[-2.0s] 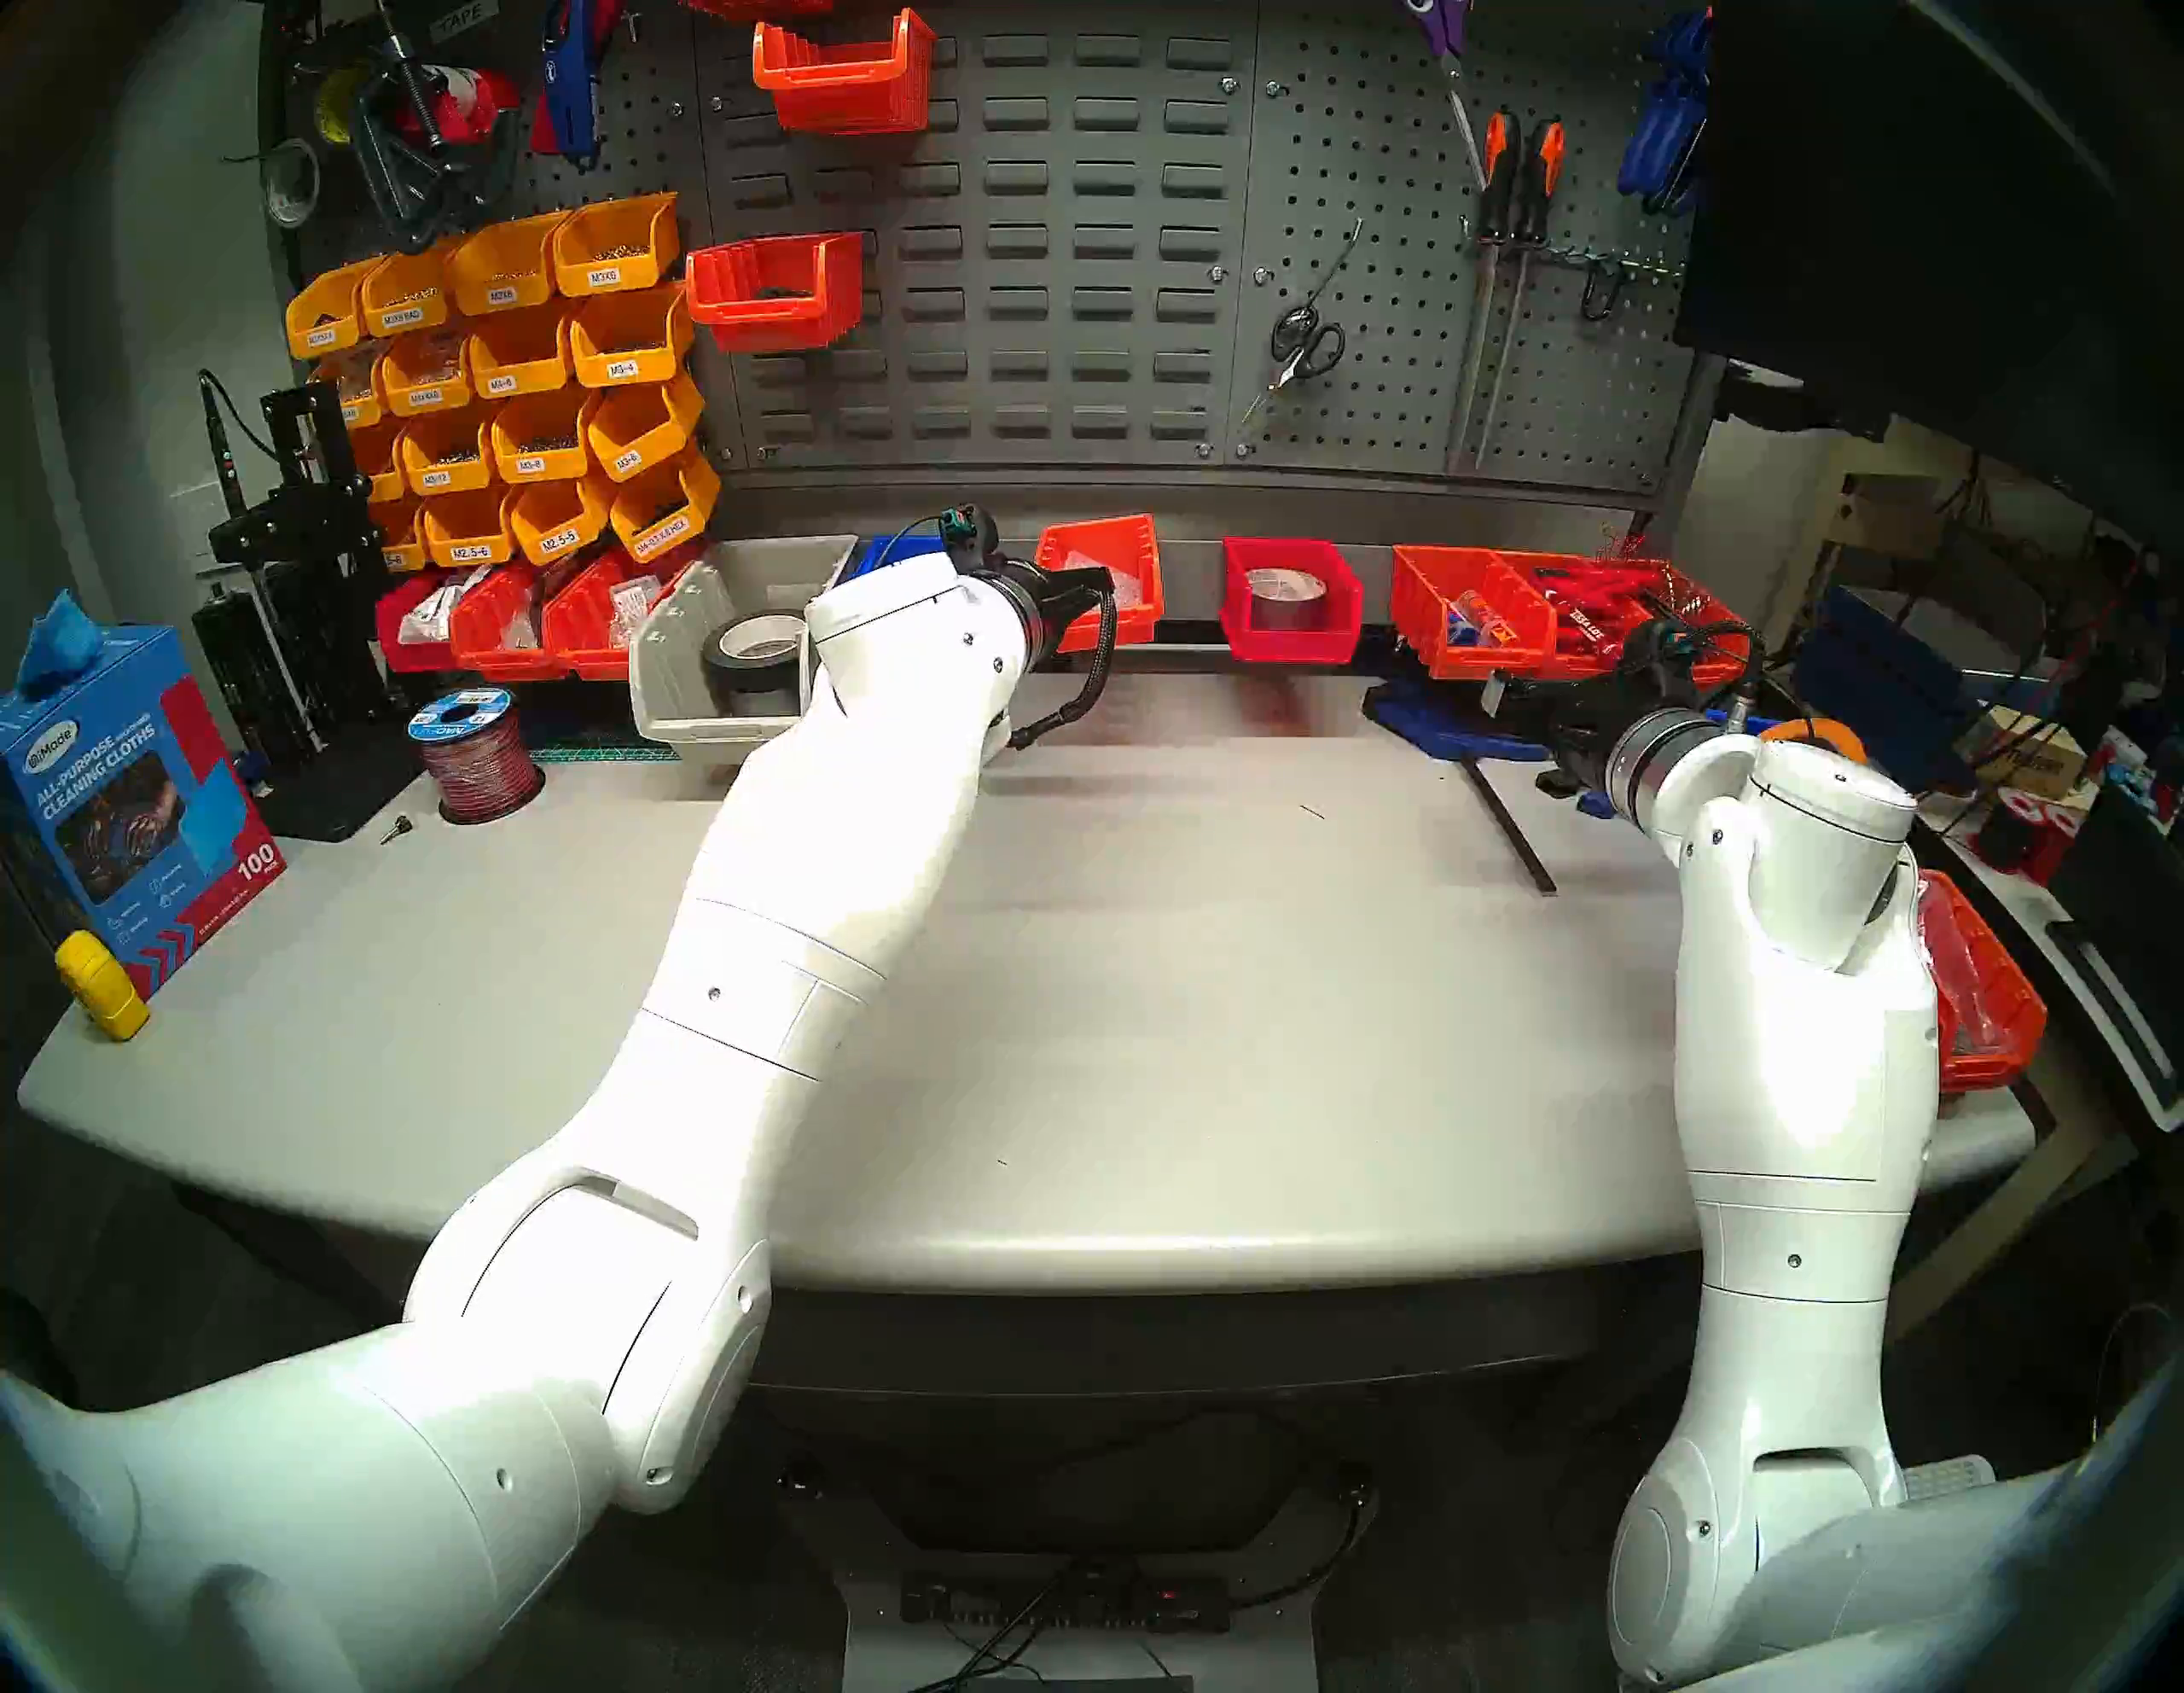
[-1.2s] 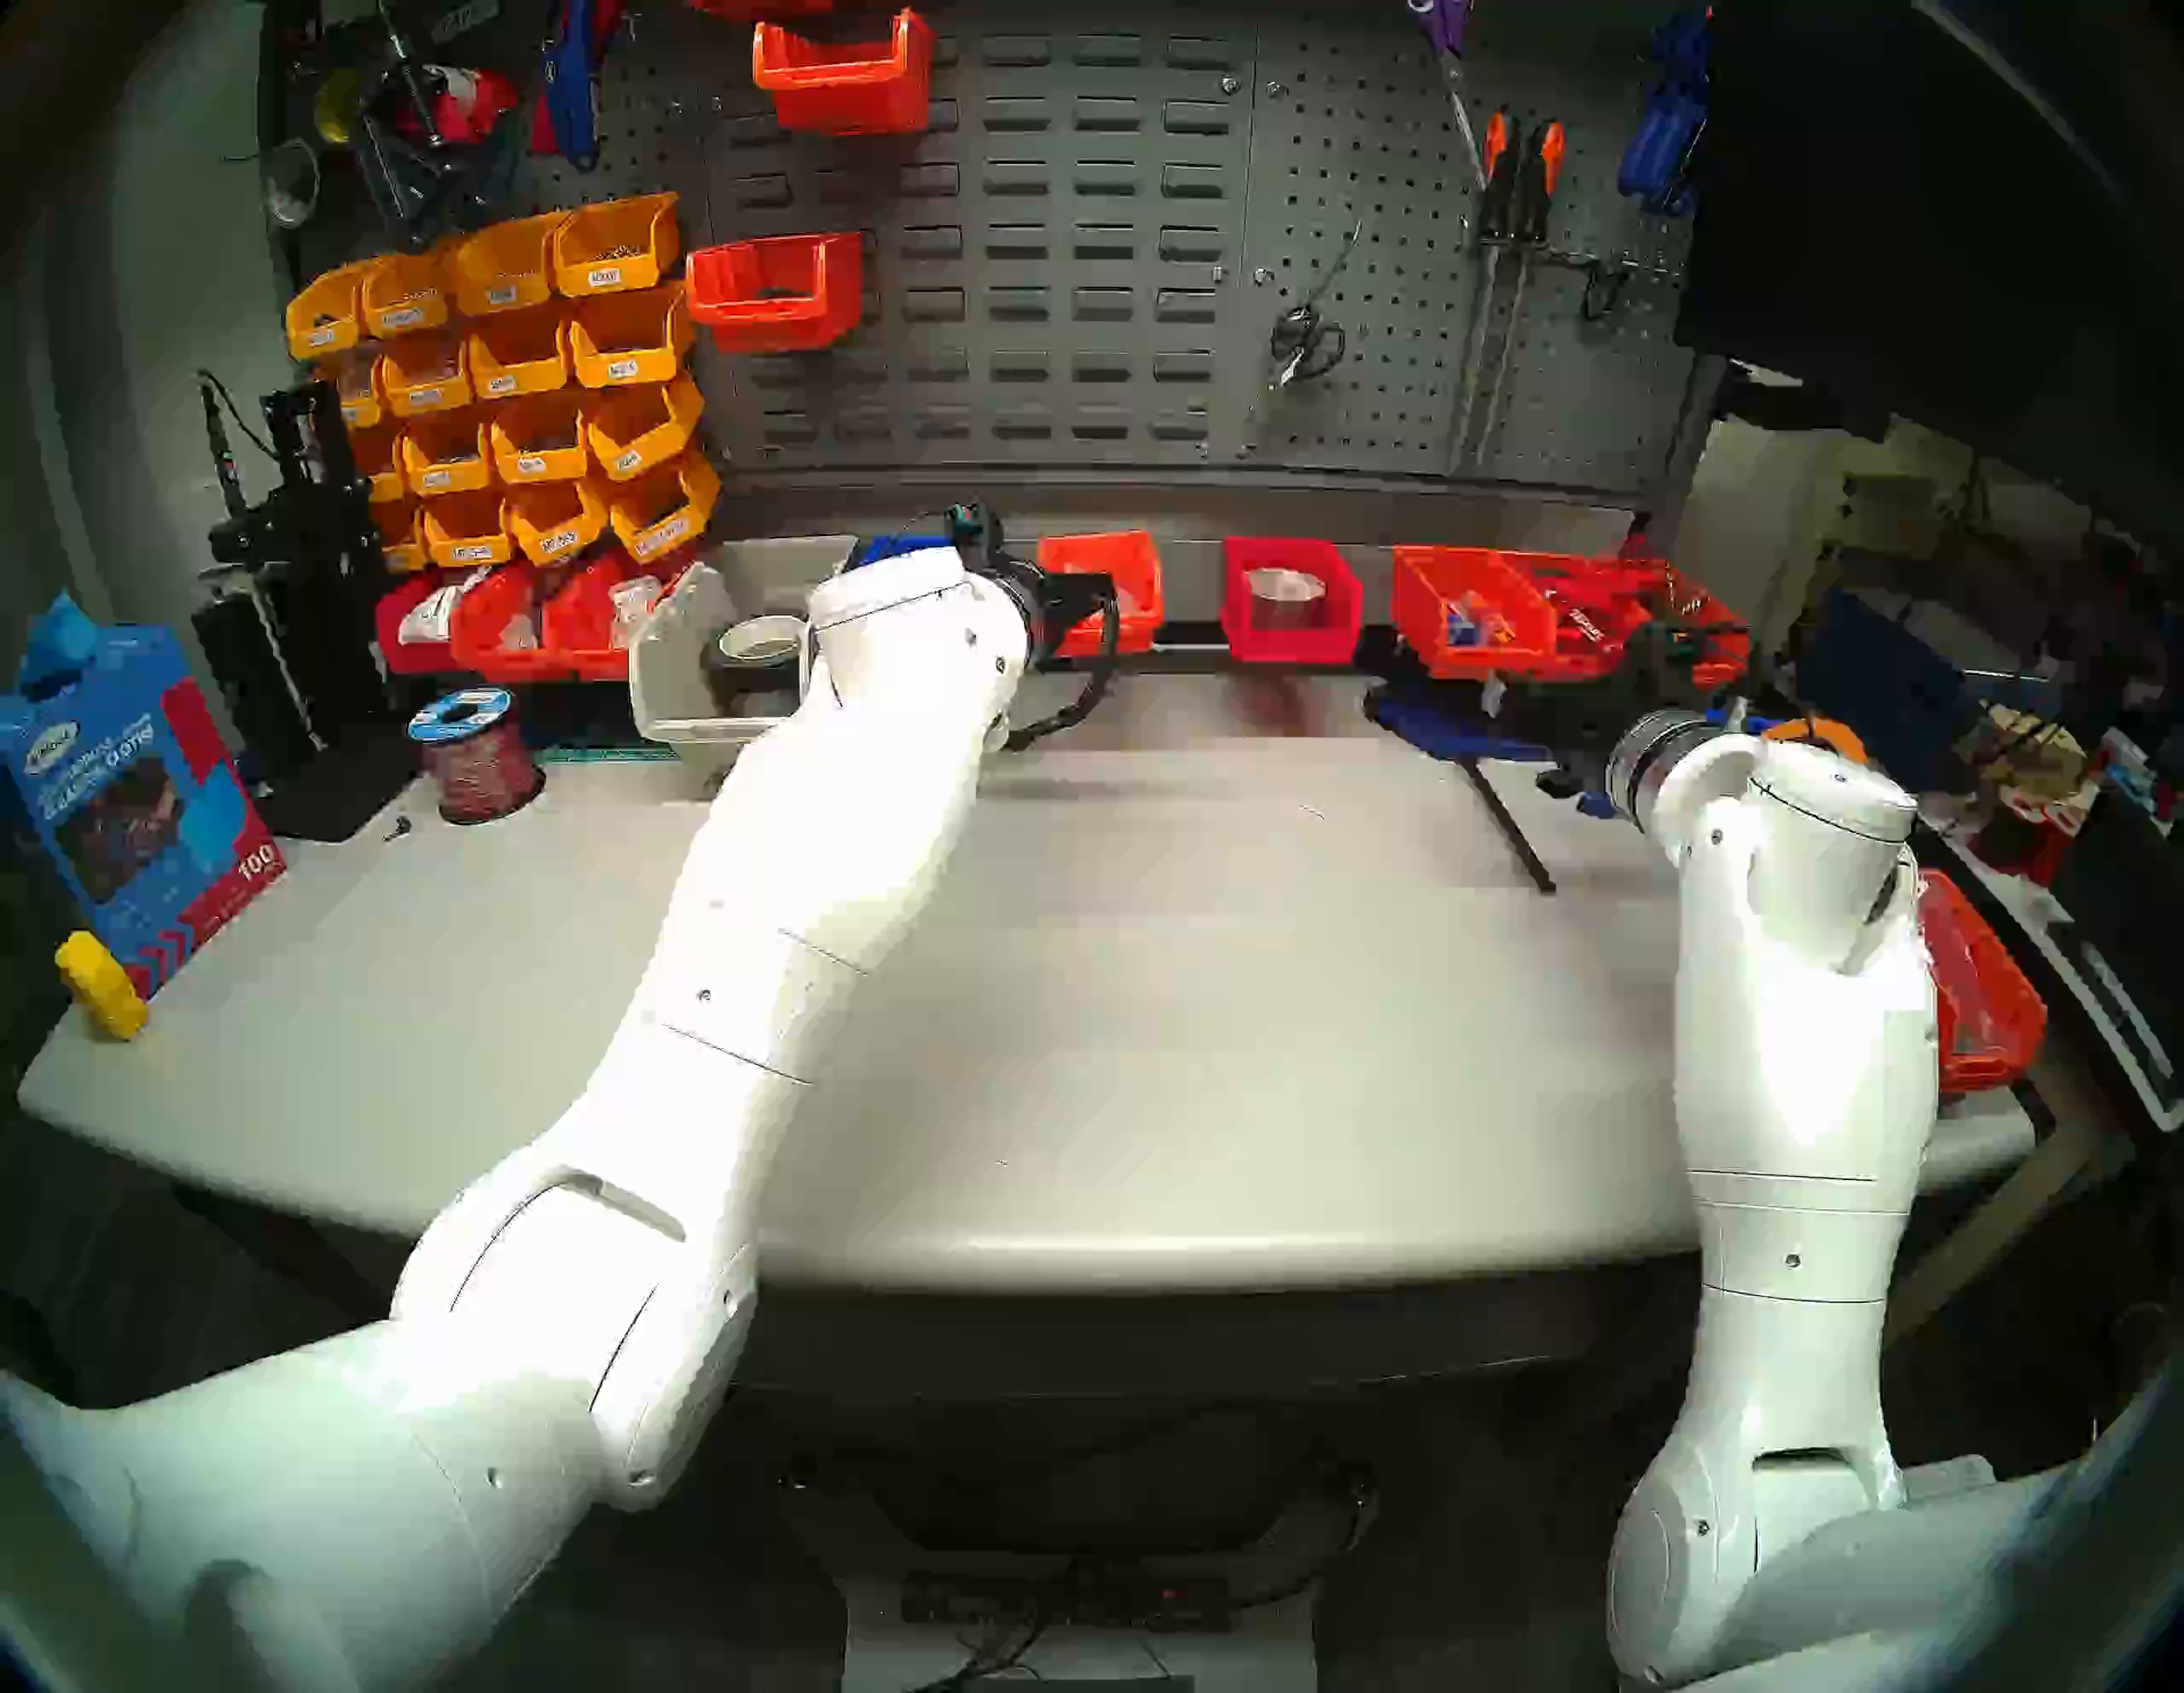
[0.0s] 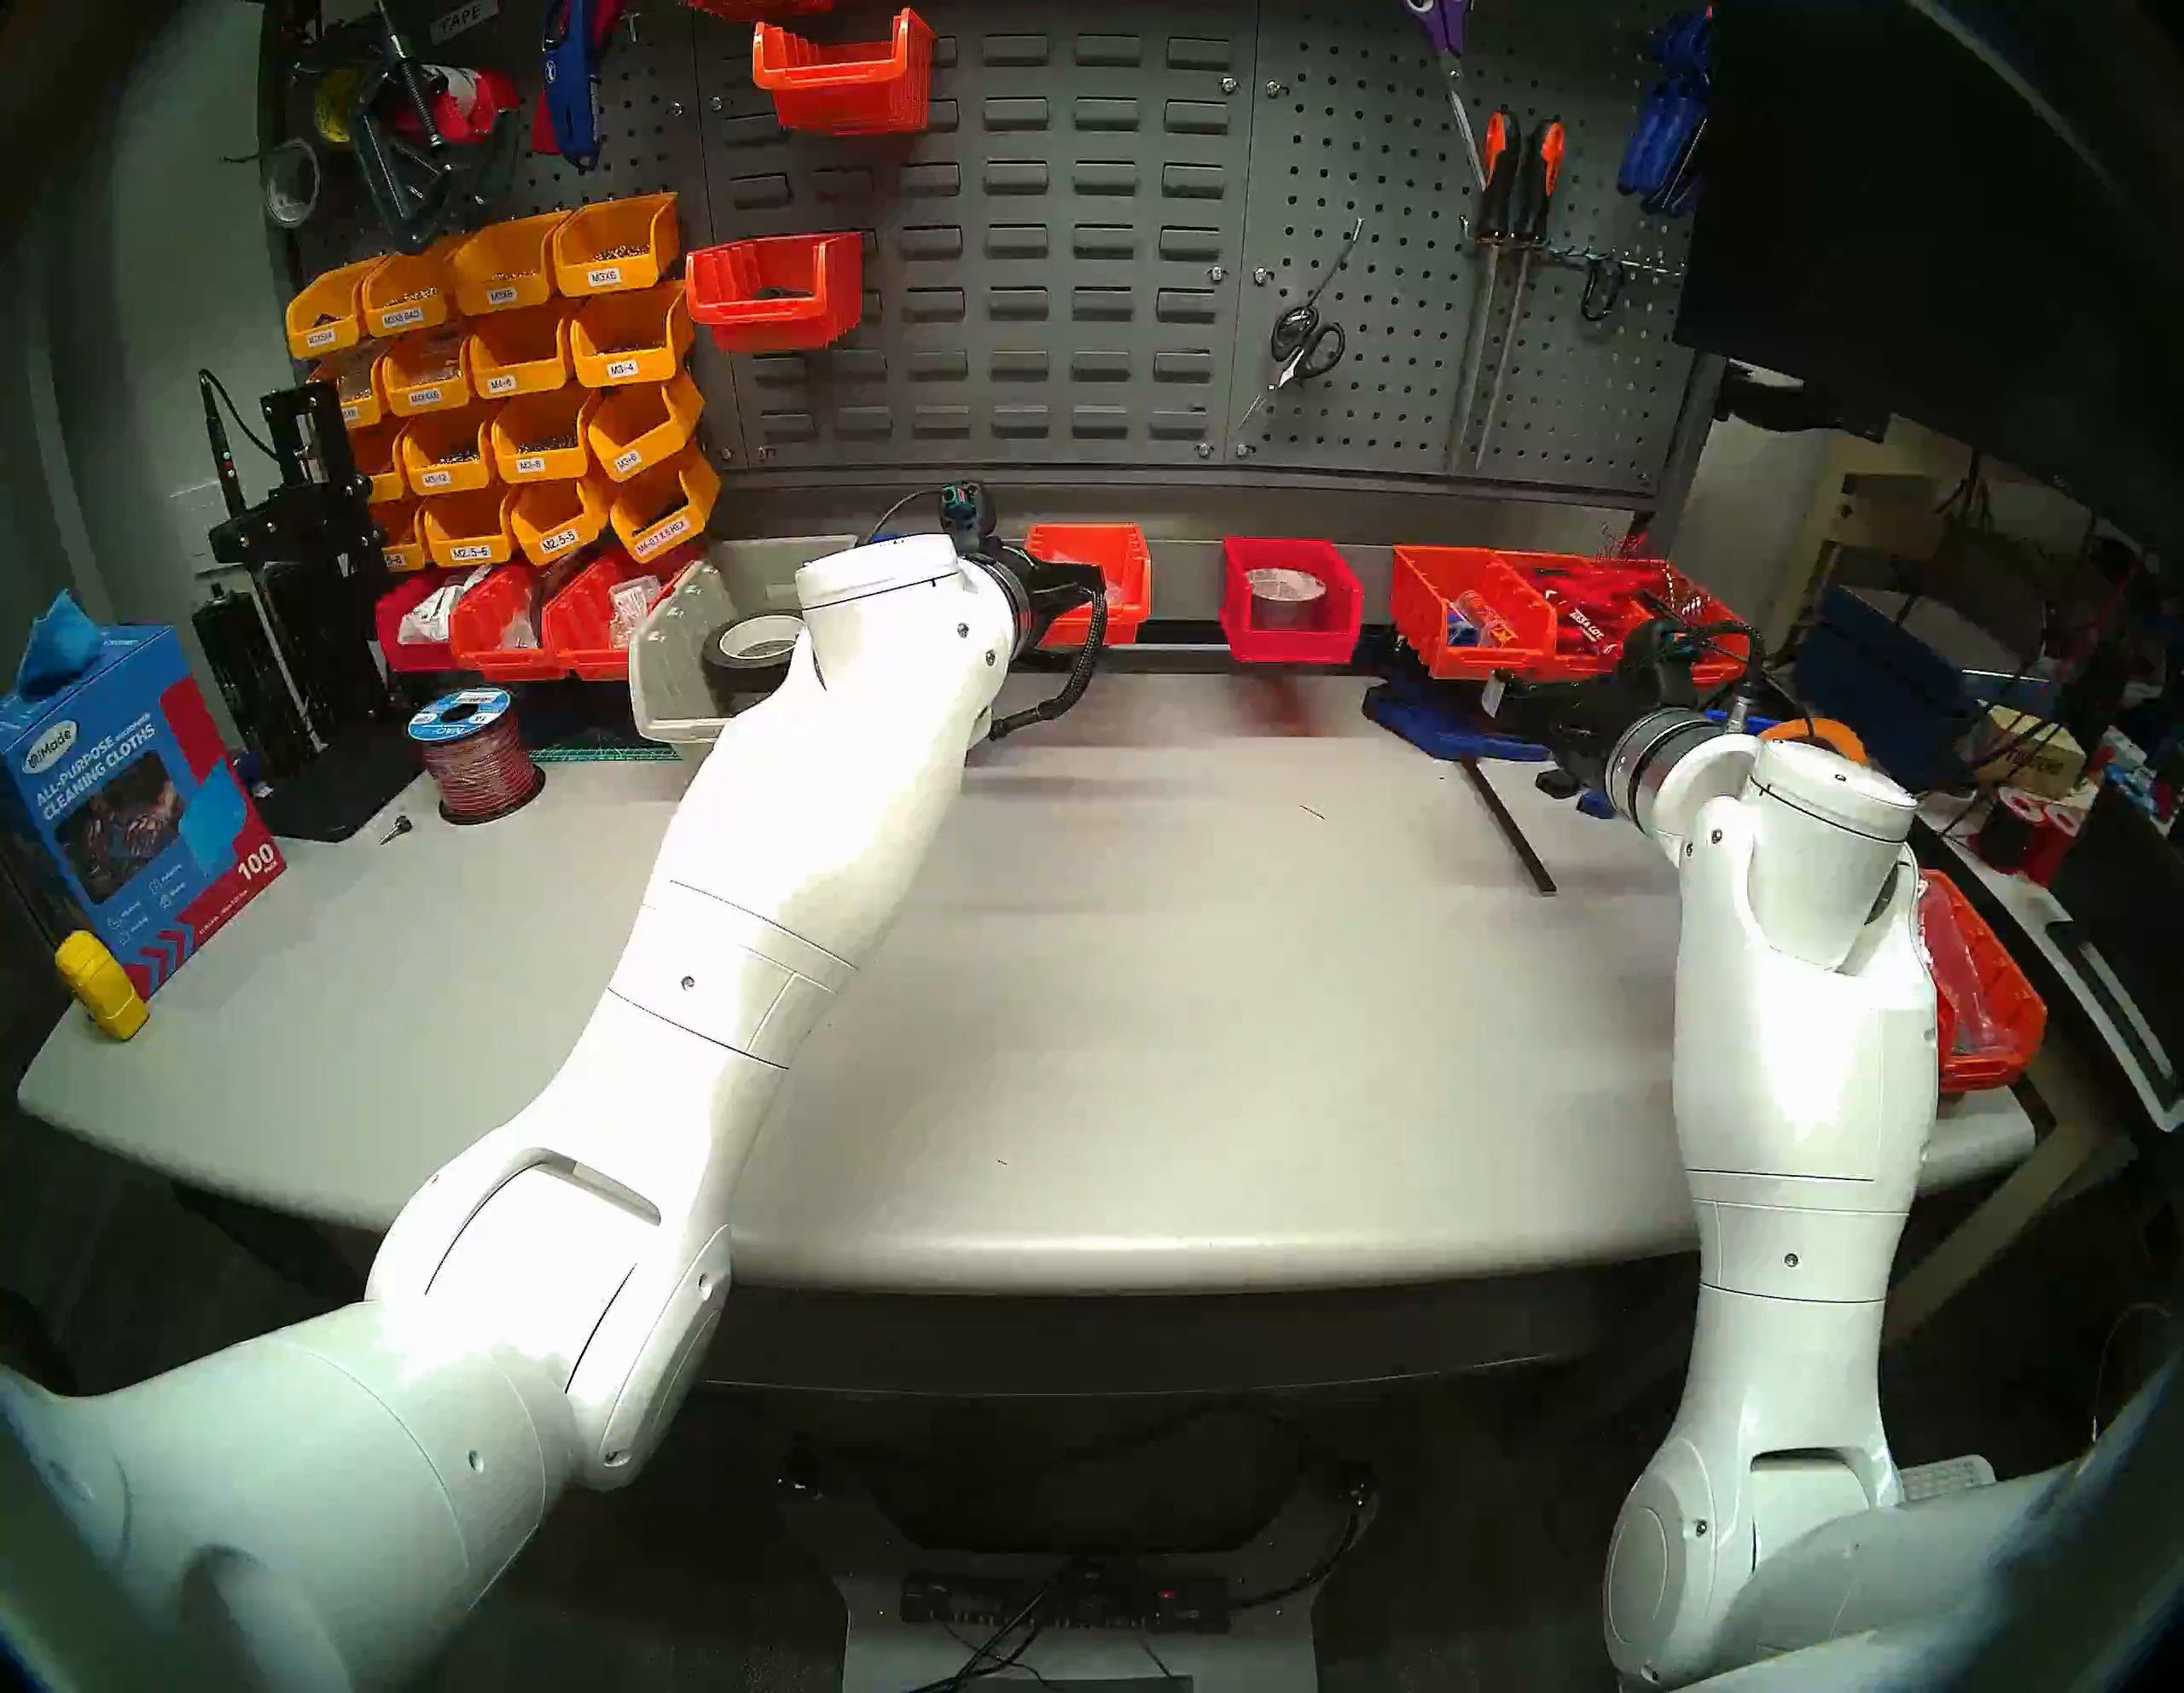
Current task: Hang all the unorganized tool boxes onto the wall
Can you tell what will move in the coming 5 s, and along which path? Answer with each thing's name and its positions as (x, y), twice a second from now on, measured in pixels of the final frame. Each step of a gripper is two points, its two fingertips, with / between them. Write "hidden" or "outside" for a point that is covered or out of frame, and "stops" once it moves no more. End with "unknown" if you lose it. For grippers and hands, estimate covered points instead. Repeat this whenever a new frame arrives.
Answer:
small orange-red bin with plastic bag: (1085, 587) (1099, 577) (1101, 576) (1104, 574) (1106, 577) (1101, 582) (1089, 588) (1080, 591) (1077, 591) (1072, 596) (1058, 625)
robot's left gripper: (1021, 580)/(1024, 580) (1033, 568)/(1037, 567) (1046, 557)/(1049, 556) (1042, 554)/(1045, 554) (1040, 566)/(1043, 565) (1038, 577)/(1042, 577) (1021, 583)/(1024, 582) (1011, 589)/(1014, 588) (1013, 594)/(1016, 593) (1008, 603)/(1012, 602) (993, 620)/(997, 619)

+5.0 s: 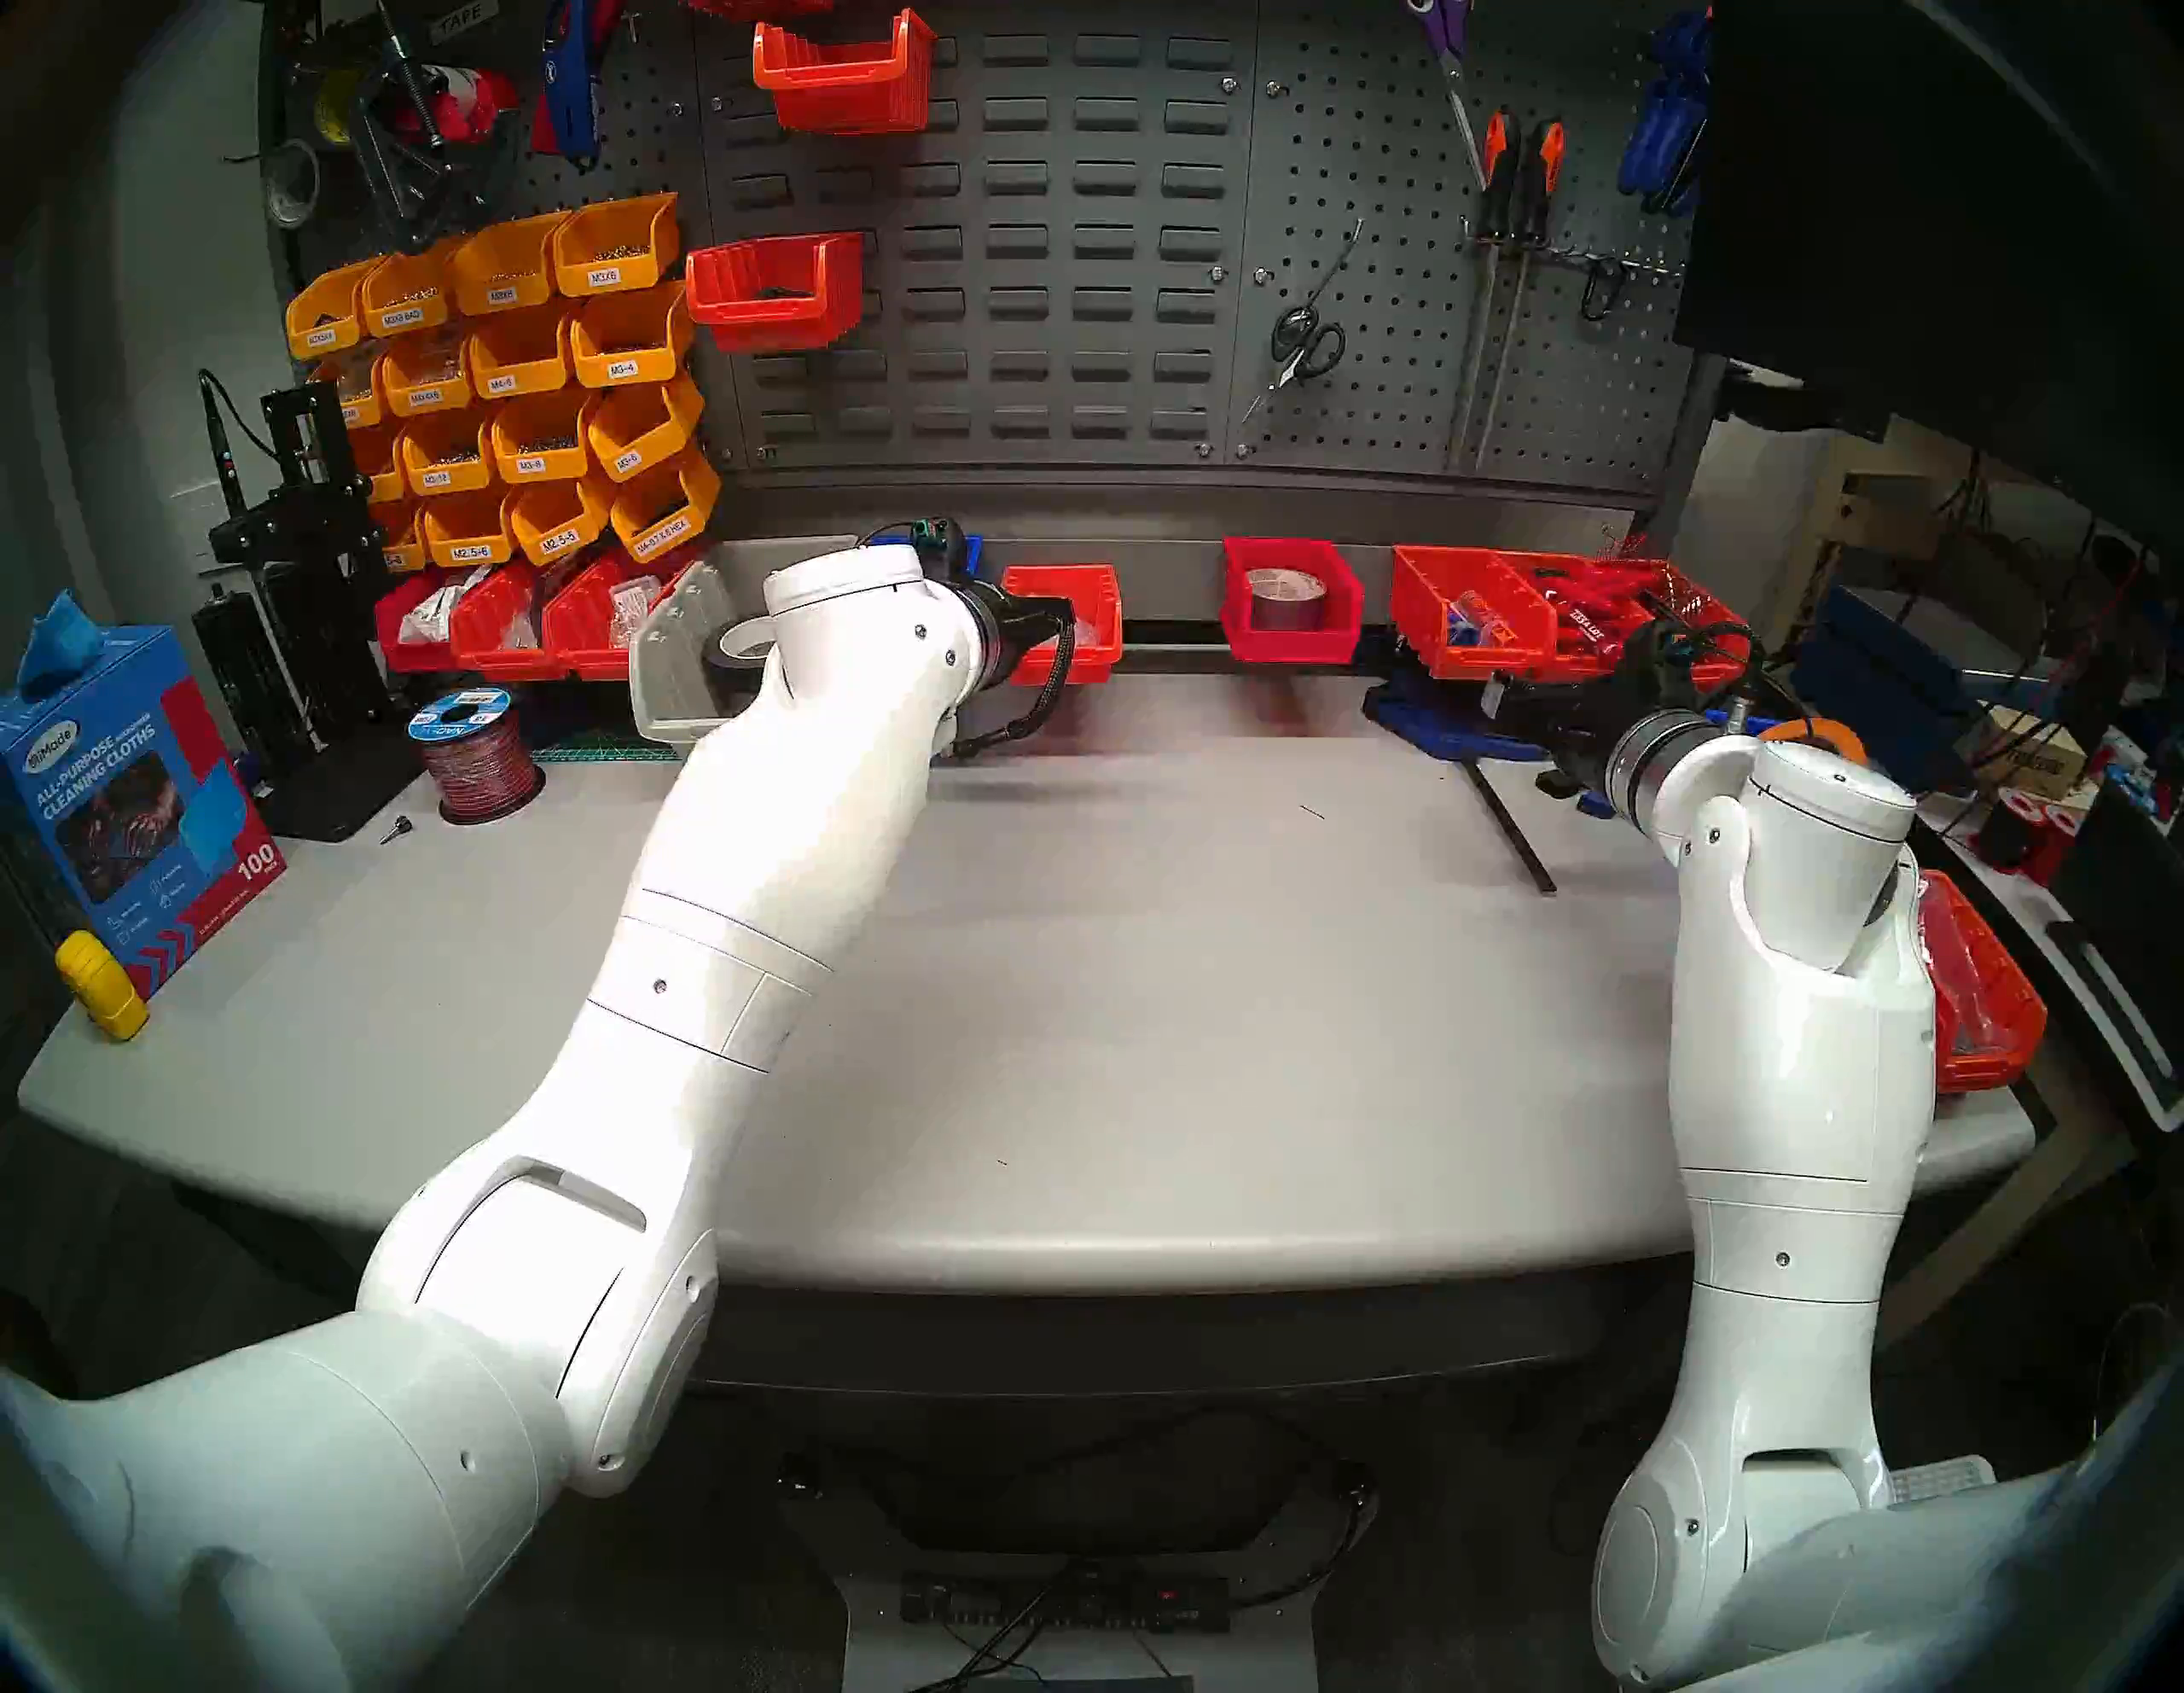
small orange-red bin with plastic bag: (1058, 625) (1068, 618) (1089, 604) (1109, 594) (1116, 577) (1116, 571) (1116, 575) (1113, 588) (1111, 602) stops
robot's left gripper: (993, 620)/(997, 619) (1003, 615)/(1006, 614) (1022, 599)/(1026, 598) (1046, 588)/(1049, 587) (1043, 567)/(1047, 567) (1046, 562)/(1050, 561) (1047, 568)/(1051, 567) (1045, 587)/(1049, 586) (1046, 590)/(1049, 590) (1041, 613)/(1045, 612) (1045, 610)/(1048, 610)

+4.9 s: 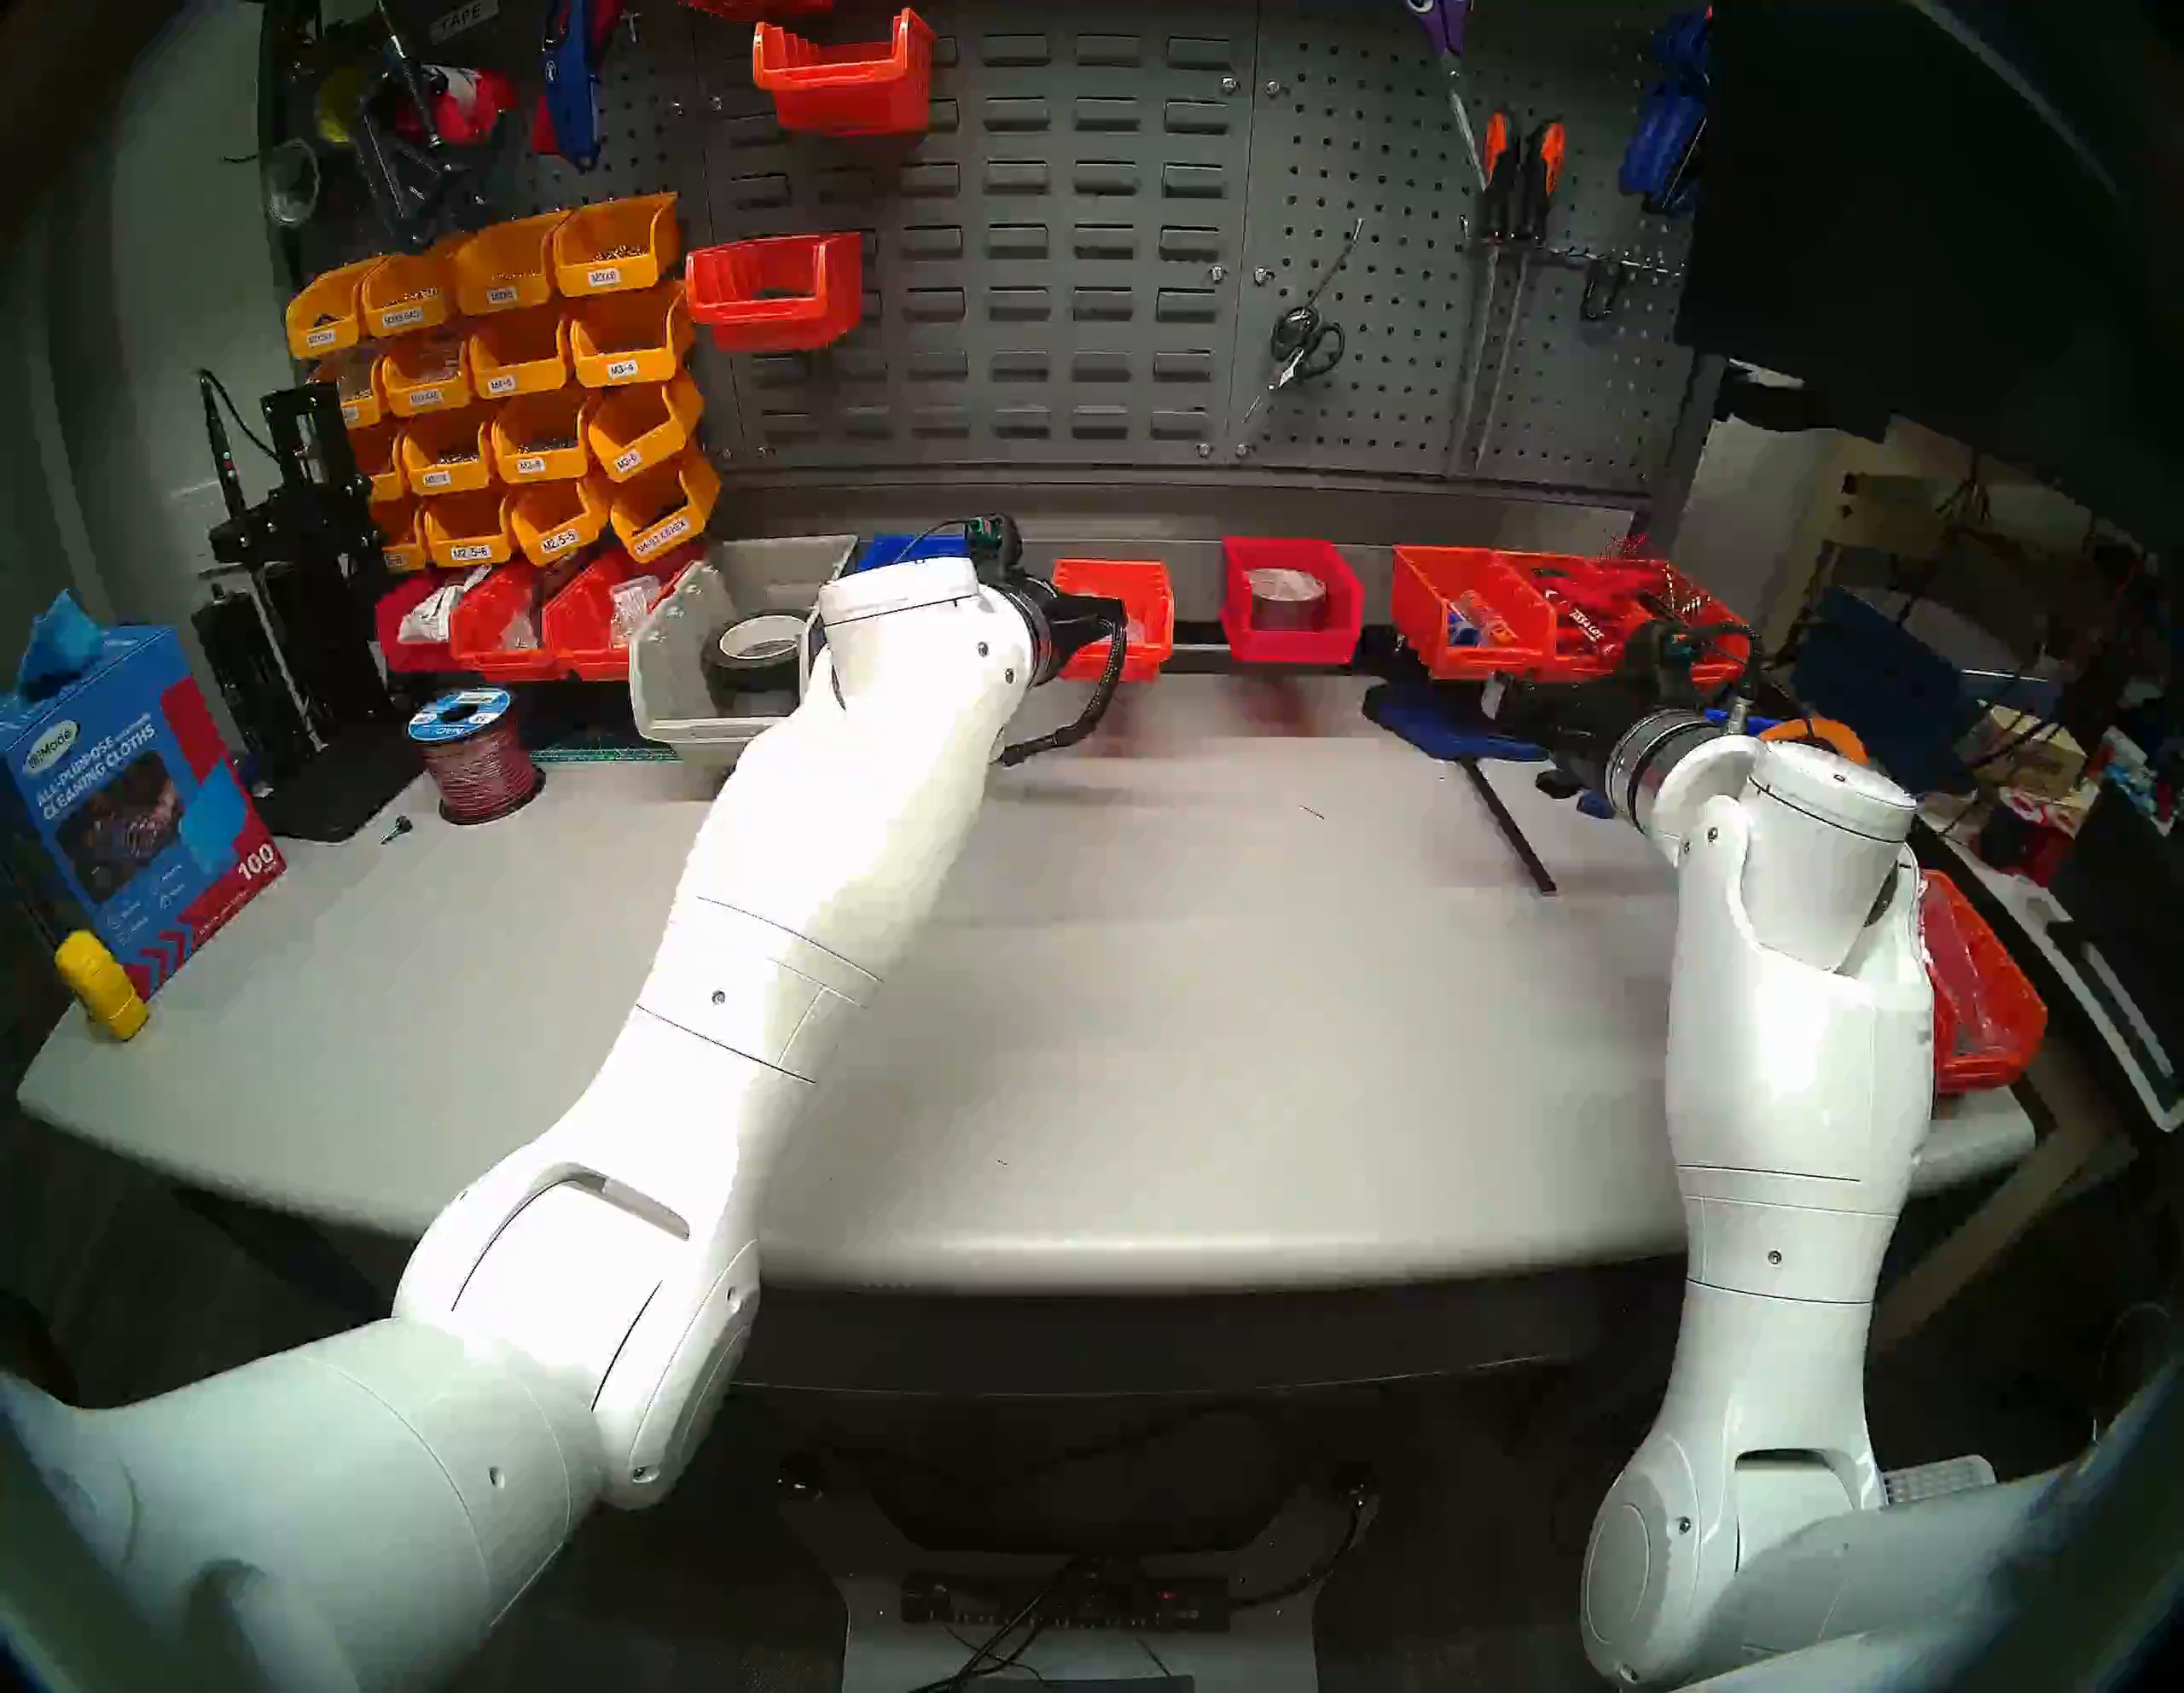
small orange-red bin with plastic bag: (1113, 618) (1118, 609) (1122, 602) (1113, 584) (1109, 591) (1111, 589) (1111, 581) stops
robot's left gripper: (1045, 613)/(1048, 613) (1052, 598)/(1055, 598) (1057, 584)/(1061, 584) (1044, 562)/(1047, 561) (1040, 569)/(1044, 569) (1044, 565)/(1048, 564) (1041, 551)/(1044, 551) stops

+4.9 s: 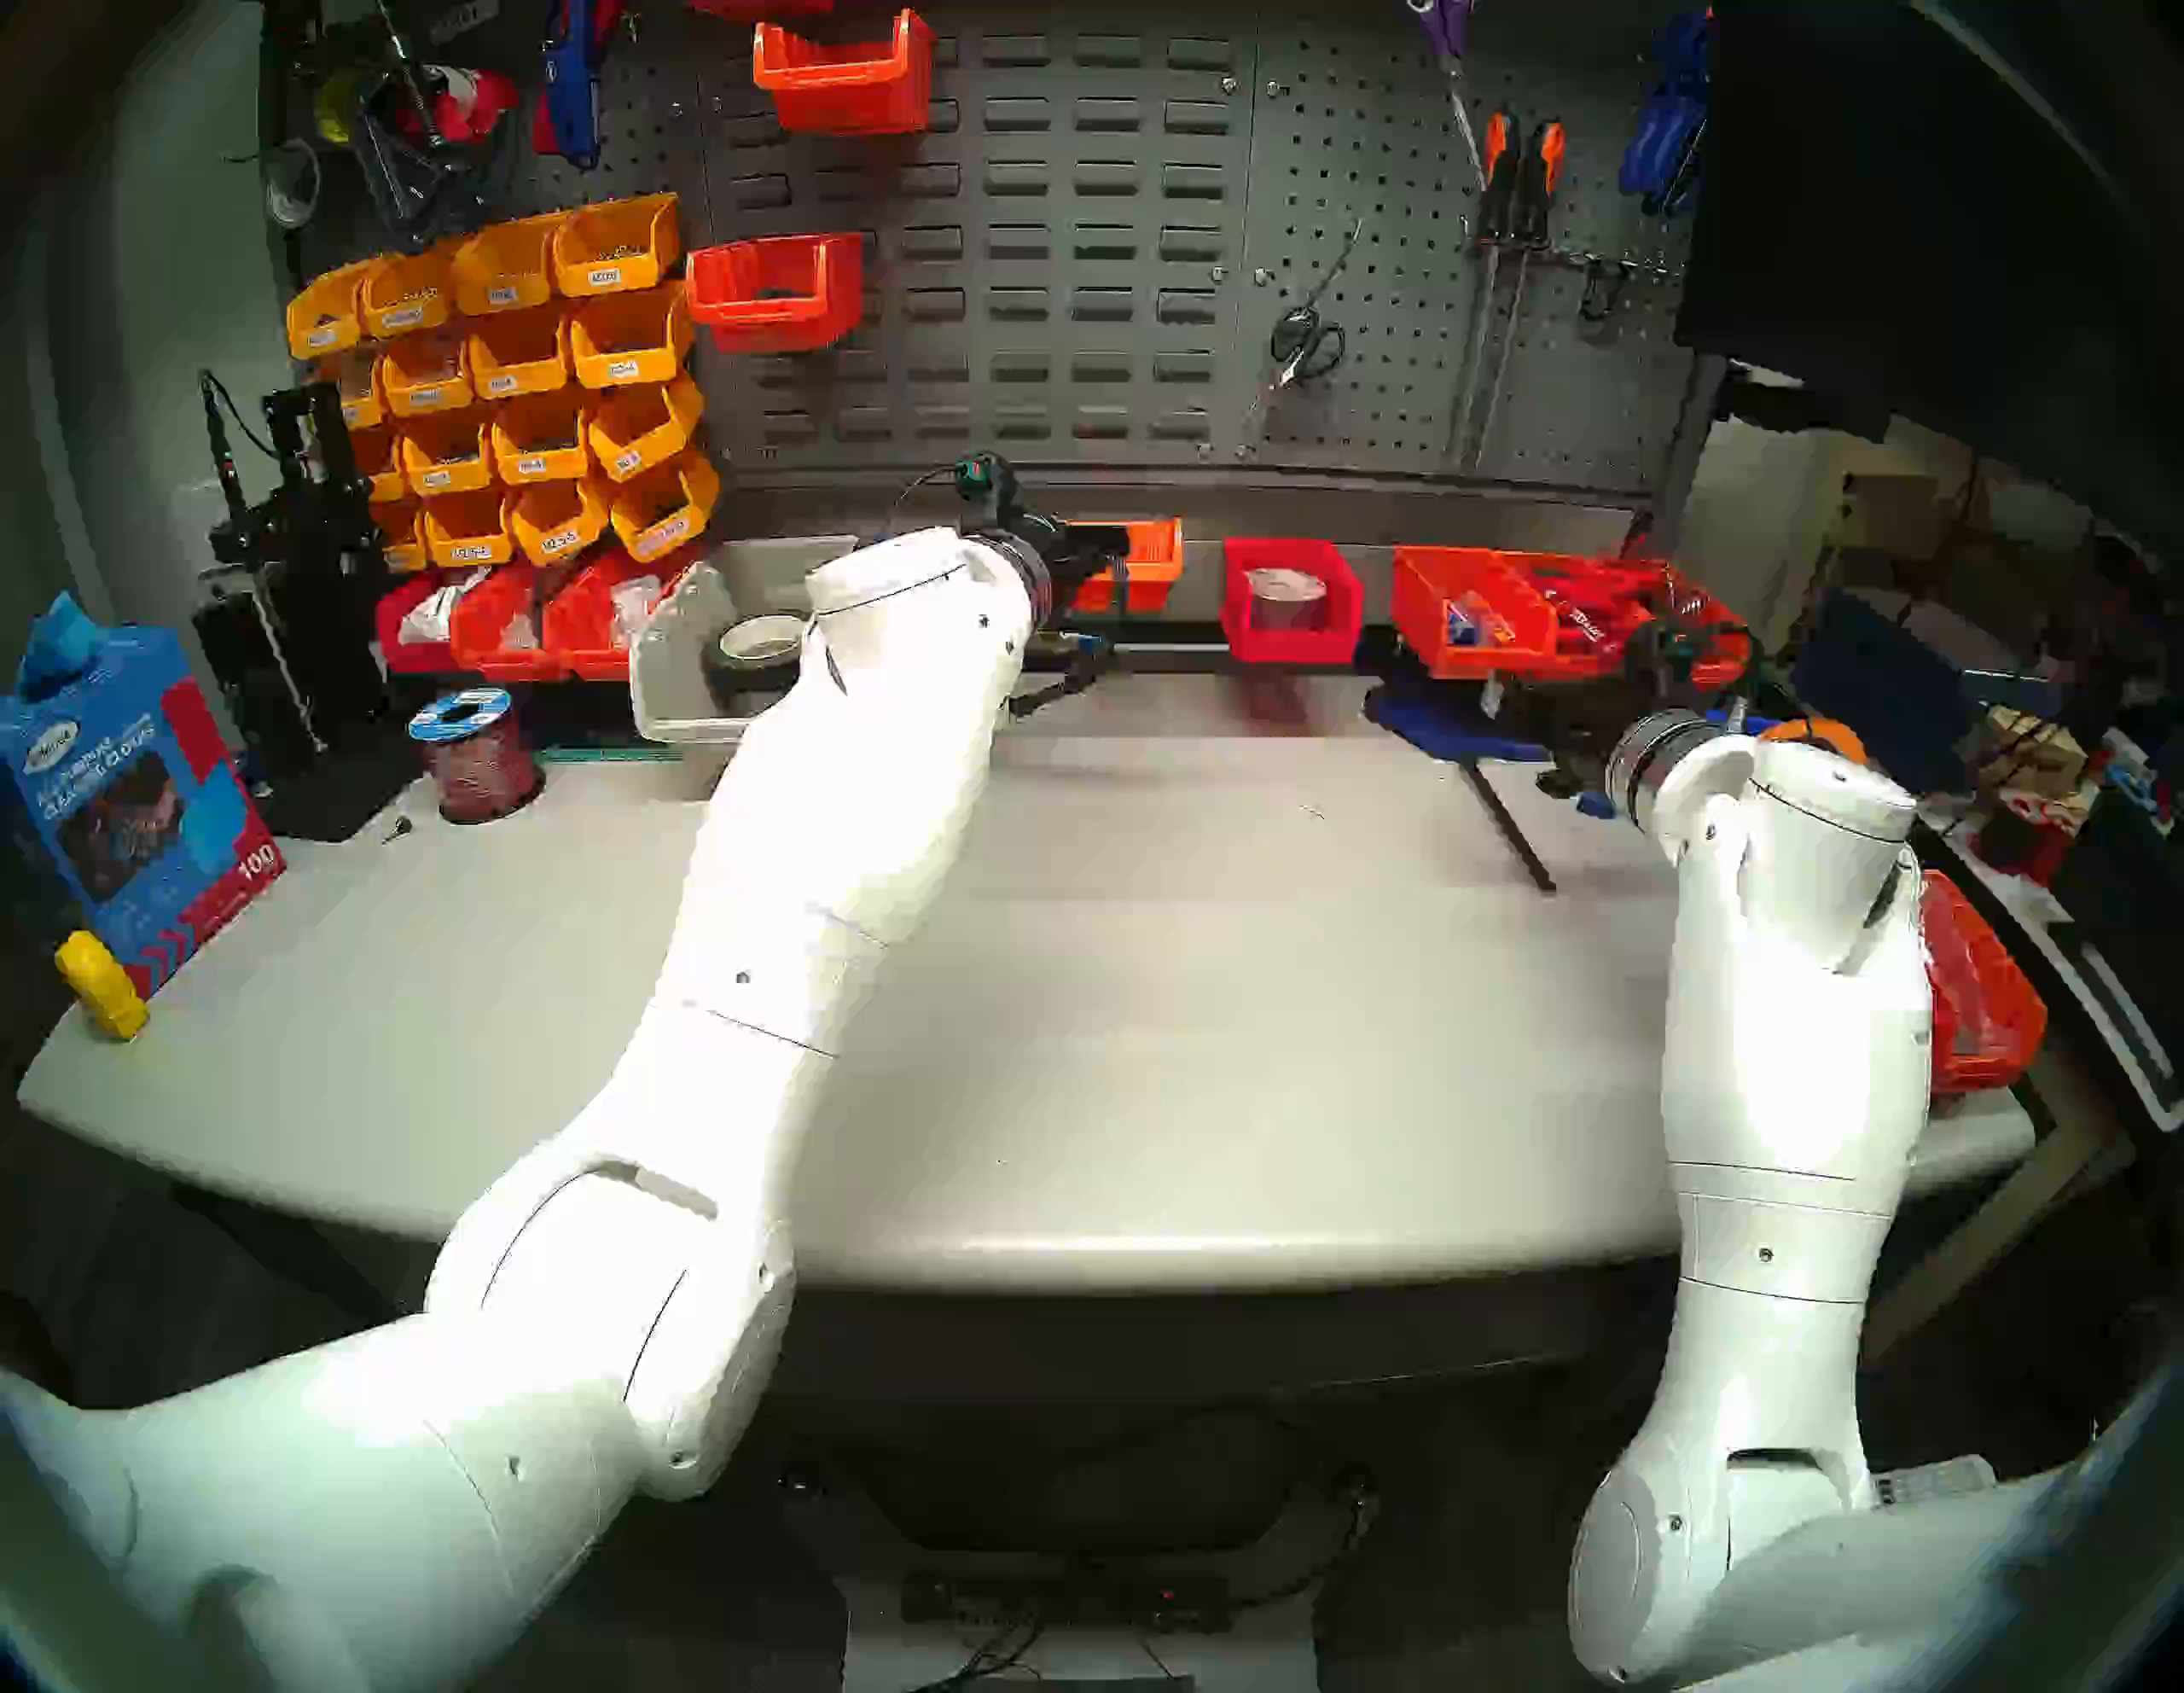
small orange-red bin with plastic bag: (1119, 567) (1113, 573) (1116, 594) (1110, 597) stops
robot's left gripper: (1050, 542)/(1053, 541) (1045, 562)/(1049, 561) (1056, 598)/(1059, 597) (1054, 599)/(1057, 598) (1021, 601)/(1025, 599) (1007, 602)/(1010, 601) (1016, 600)/(1020, 599) (1045, 589)/(1048, 588) stops

